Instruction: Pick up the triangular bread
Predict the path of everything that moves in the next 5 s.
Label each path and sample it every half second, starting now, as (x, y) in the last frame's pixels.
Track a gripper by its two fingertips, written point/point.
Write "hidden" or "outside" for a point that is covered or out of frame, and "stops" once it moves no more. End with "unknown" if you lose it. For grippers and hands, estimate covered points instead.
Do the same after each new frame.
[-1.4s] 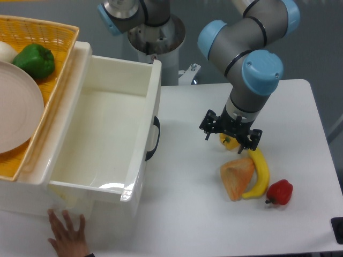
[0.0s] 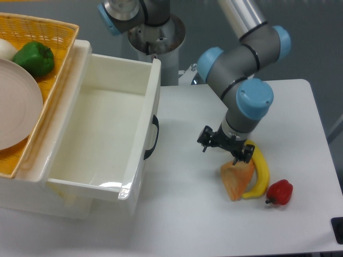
triangular bread: (237, 177) (237, 177) (237, 177) (237, 177) (236, 177) (234, 178) (232, 176) (229, 169) (227, 162) (211, 144) (202, 134)
gripper: (232, 162)/(205, 150) (238, 167)/(211, 156) (243, 170)/(216, 160) (245, 176)/(219, 165) (246, 179)/(220, 169) (239, 178)/(225, 172) (236, 177)/(234, 176) (237, 174)/(236, 174) (229, 162)/(229, 162) (216, 136)/(215, 135) unknown

